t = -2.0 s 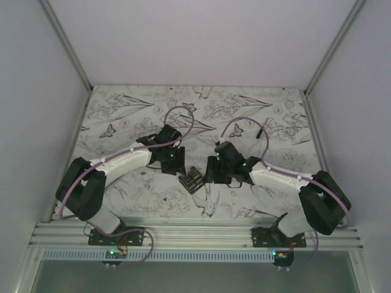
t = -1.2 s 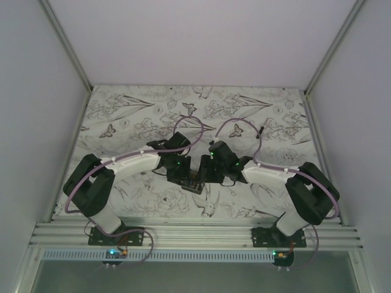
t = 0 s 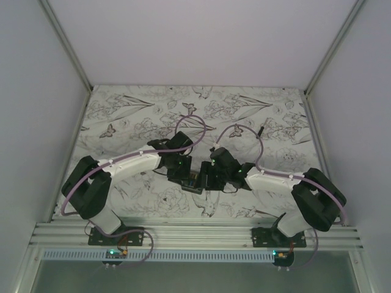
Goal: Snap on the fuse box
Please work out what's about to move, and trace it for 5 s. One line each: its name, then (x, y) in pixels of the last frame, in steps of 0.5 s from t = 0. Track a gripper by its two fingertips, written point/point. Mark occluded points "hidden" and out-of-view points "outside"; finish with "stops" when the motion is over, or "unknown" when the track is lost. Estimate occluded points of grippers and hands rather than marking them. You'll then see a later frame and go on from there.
robot's left gripper: (182, 184)/(189, 184) (179, 182)/(189, 183) (182, 185)/(190, 186) (183, 186)/(191, 186) (178, 182)/(187, 182) (180, 184)/(189, 184) (180, 187)/(189, 186) (181, 187)/(189, 186) (181, 189)/(186, 188) (180, 191)/(185, 189) (175, 187)/(180, 185)

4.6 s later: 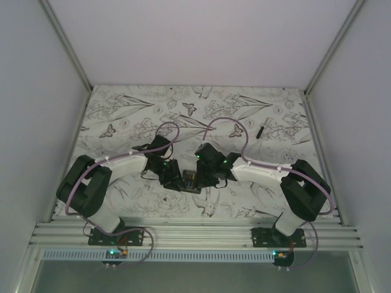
robot's left gripper: (181, 191)/(185, 188) (174, 186)/(179, 185) (178, 184)/(182, 184) (180, 186)/(184, 186) (179, 189)/(183, 189) (178, 190)/(184, 189) (173, 173)/(182, 171) (176, 174)/(182, 172) (177, 175)/(181, 174) (168, 174)/(180, 171) (135, 166)/(155, 158)
robot's right gripper: (197, 187)/(201, 186) (195, 186)/(200, 185) (194, 186)/(201, 186) (193, 187)/(199, 187) (193, 187)/(199, 187) (194, 185)/(199, 186) (194, 171)/(201, 171) (190, 173)/(196, 172) (191, 173)/(196, 173) (194, 168)/(202, 167) (231, 148)/(252, 150)

